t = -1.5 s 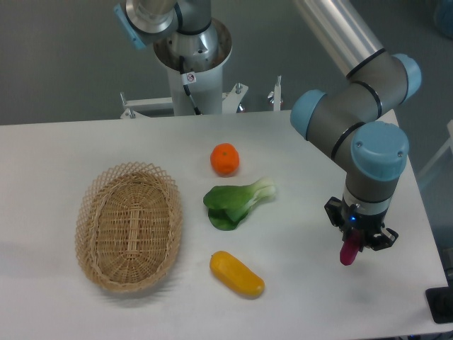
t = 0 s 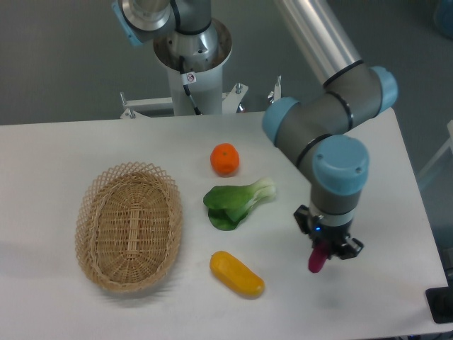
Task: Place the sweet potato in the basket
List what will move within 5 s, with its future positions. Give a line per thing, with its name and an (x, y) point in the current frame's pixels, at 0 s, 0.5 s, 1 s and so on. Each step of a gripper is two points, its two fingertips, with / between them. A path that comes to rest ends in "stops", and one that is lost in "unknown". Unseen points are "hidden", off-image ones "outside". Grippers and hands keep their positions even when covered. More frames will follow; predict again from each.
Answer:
purple sweet potato: (321, 254) (285, 250) (234, 247) (186, 235) (160, 229) (144, 226) (137, 235) stops
gripper: (331, 253)/(319, 245) (294, 254)/(283, 245) (234, 254)/(223, 245) (185, 238)/(177, 228) (161, 233)/(153, 223) (147, 233)/(139, 222) (144, 228)/(126, 201) (191, 232)/(166, 205) (248, 242)/(219, 214) (296, 246)/(263, 219) (348, 242)/(313, 215)

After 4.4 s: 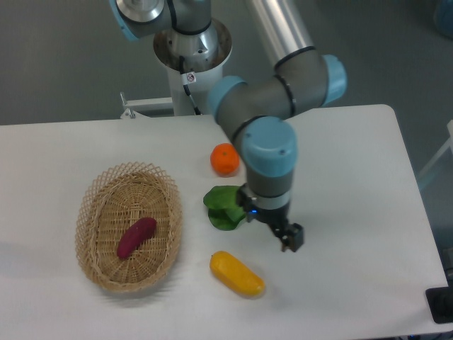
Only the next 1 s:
gripper: (284, 247)/(252, 220) (336, 243)/(302, 216) (377, 238)/(341, 211)

